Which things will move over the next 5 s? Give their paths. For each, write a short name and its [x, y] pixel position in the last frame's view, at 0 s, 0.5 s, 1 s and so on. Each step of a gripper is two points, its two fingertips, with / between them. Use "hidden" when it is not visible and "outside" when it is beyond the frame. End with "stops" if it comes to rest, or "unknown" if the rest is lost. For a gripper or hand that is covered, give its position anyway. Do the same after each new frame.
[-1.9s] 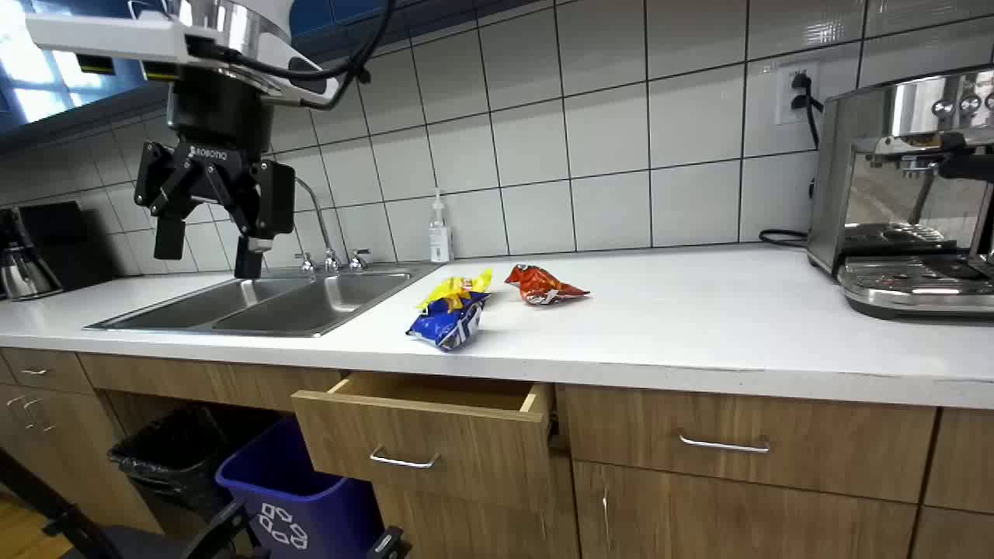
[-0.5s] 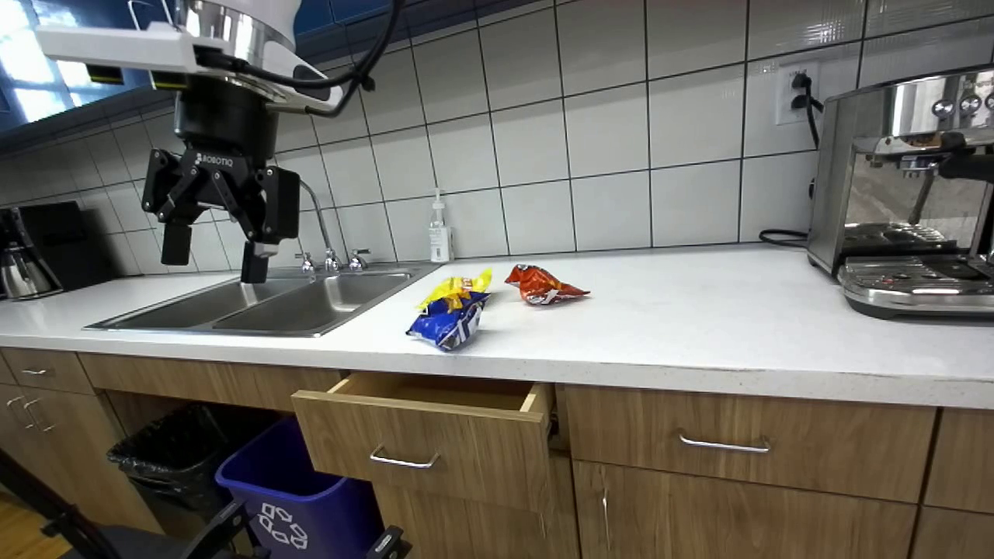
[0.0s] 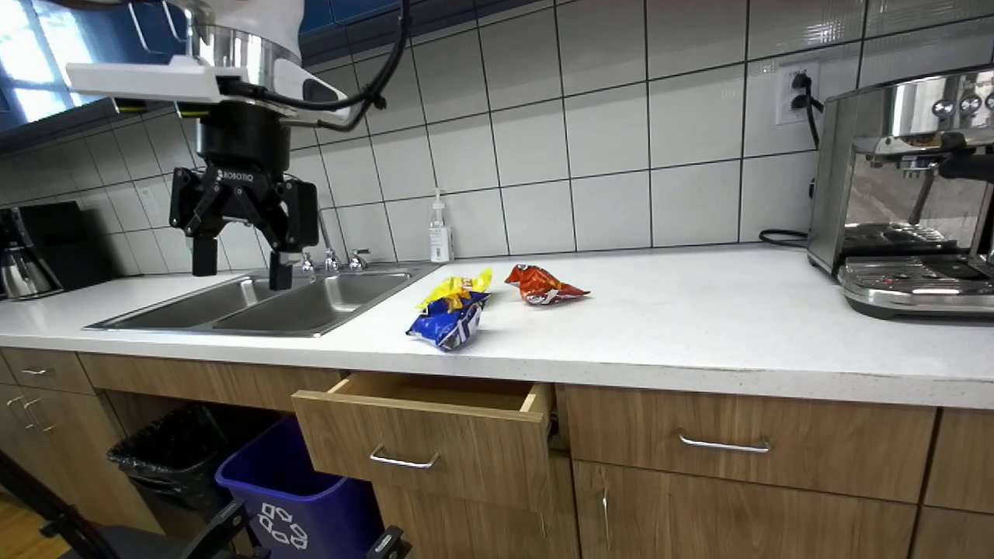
gripper: [282, 288]/[209, 276] [309, 301]/[240, 291] [339, 312]/[274, 304] [366, 325]/[304, 320] [382, 340]/[321, 338] [398, 354]/[339, 353] [414, 365]/[357, 364] [429, 370]/[375, 370] [440, 375]/[387, 376] [445, 381]/[394, 383] [449, 391]/[398, 391]

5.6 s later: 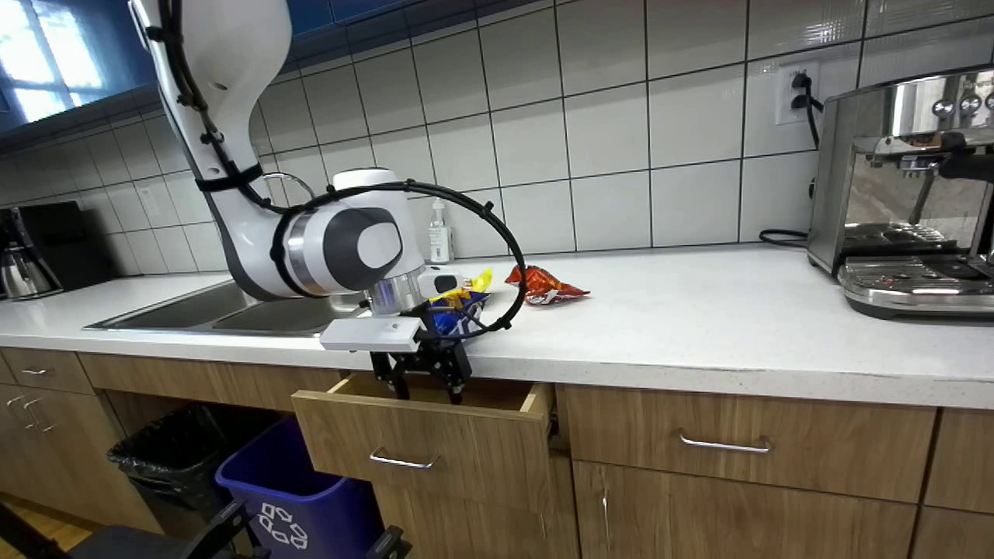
wooden drawer with metal handle: [426, 436] [426, 436] [425, 438] [420, 443] [415, 450] [412, 454] [412, 455] [410, 456] [408, 458] stops
gripper: [455, 404]/[405, 403] [456, 407]/[406, 406] [455, 409]/[405, 407] [448, 416]/[397, 415] [440, 427]/[387, 424] [434, 435]/[381, 431] [433, 435]/[381, 431] [432, 437]/[379, 433] [428, 443]/[375, 438] [425, 447]/[372, 442] [419, 457]/[365, 451]

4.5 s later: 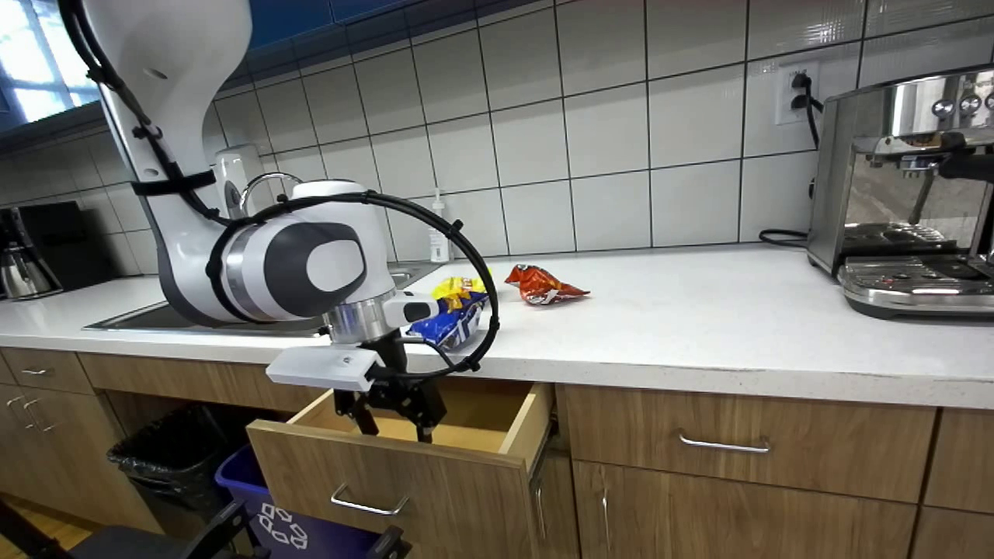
gripper: [425, 448]/[372, 443] [419, 458]/[365, 452] [415, 463]/[361, 457] [412, 458]/[359, 449] [396, 435]/[347, 423] [395, 400]/[346, 390] [396, 373]/[347, 365] [400, 349]/[351, 342] [407, 320]/[360, 315] [415, 295]/[368, 292] [429, 283]/[382, 283]

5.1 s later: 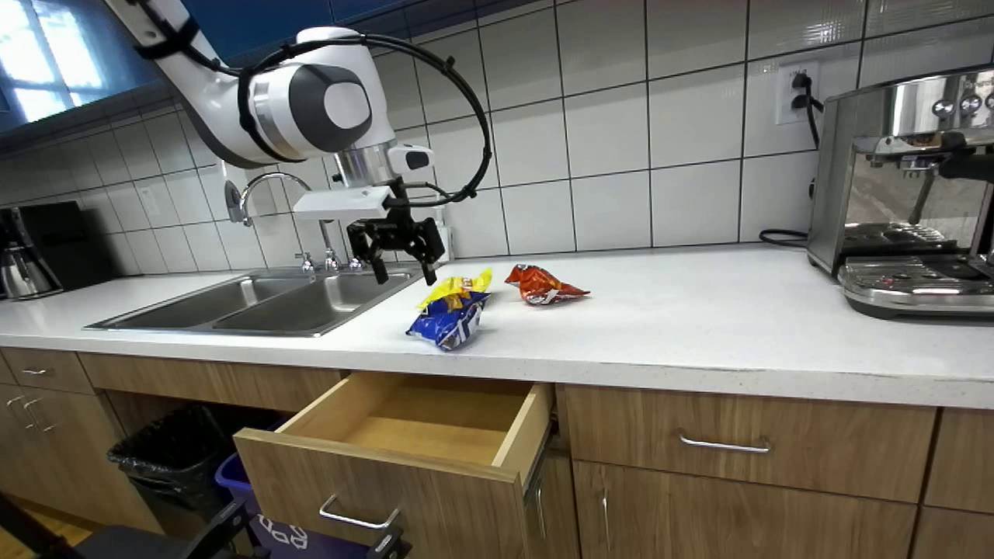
blue chip bag: [449, 321] [449, 321] [449, 321] [449, 321] [449, 321] [449, 322] [451, 327] [452, 333] [449, 351] [446, 388] [444, 426]
gripper: [431, 282]/[385, 283] [447, 281]/[402, 282] [460, 286]/[416, 288] [467, 295]/[422, 298] [468, 301]/[423, 304] [473, 307]/[427, 311] [472, 317]/[425, 322] [476, 322]/[427, 329] [474, 329]/[422, 336] [466, 339]/[412, 345] [461, 337]/[408, 342]

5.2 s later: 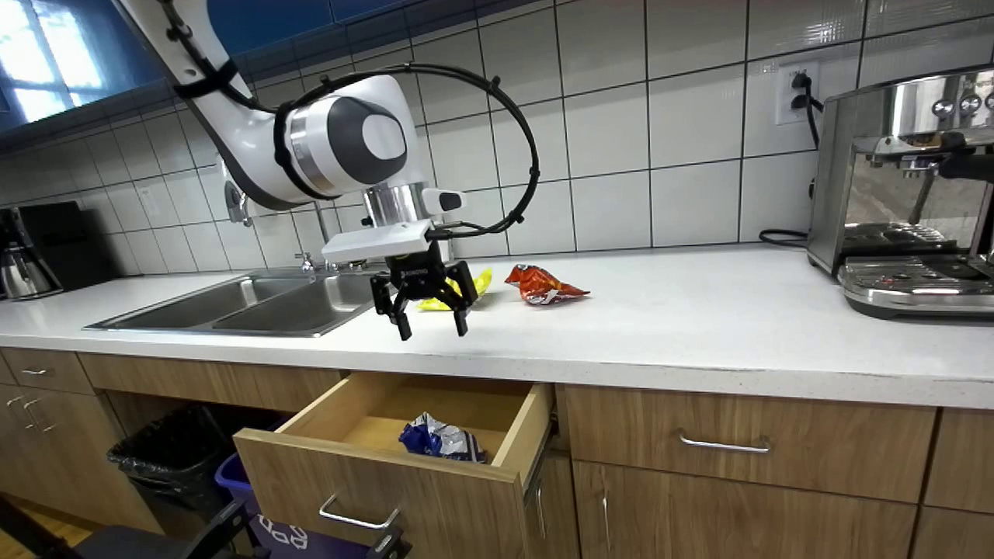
gripper: [462, 334]/[409, 339] [461, 315]/[410, 322] [461, 295]/[411, 303] [466, 286]/[420, 294] [472, 281]/[428, 289] [478, 277]/[435, 286] [480, 276]/[438, 285] [482, 274]/[441, 282] [476, 273]/[436, 281] stops

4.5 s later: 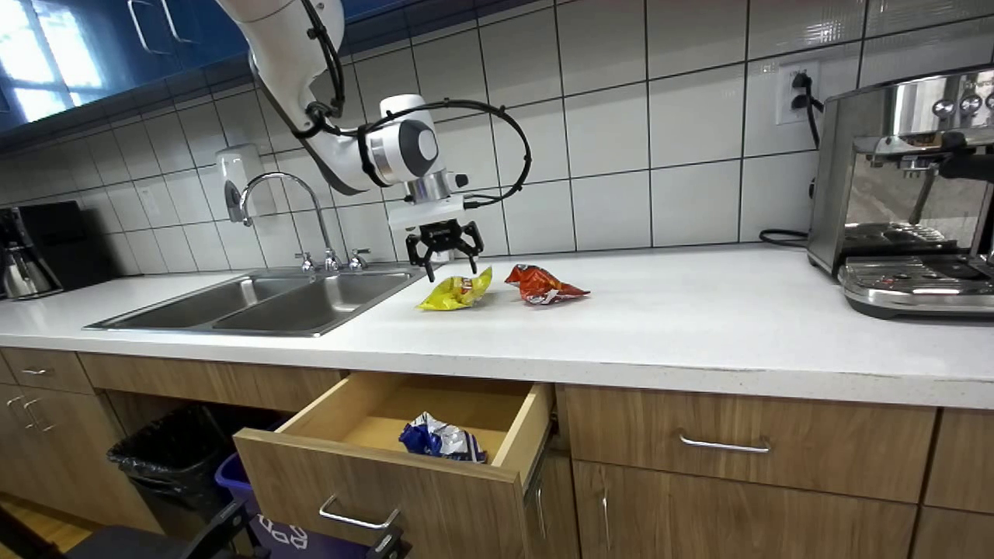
gripper: [474, 272]/[435, 281] [472, 273]/[433, 282] [472, 274]/[432, 283] [470, 275]/[430, 284] [468, 277]/[428, 285] [468, 277]/[428, 284] [468, 278]/[427, 285] [469, 278]/[428, 285] [474, 285]/[433, 292] [474, 289]/[433, 295] [473, 293]/[432, 300]

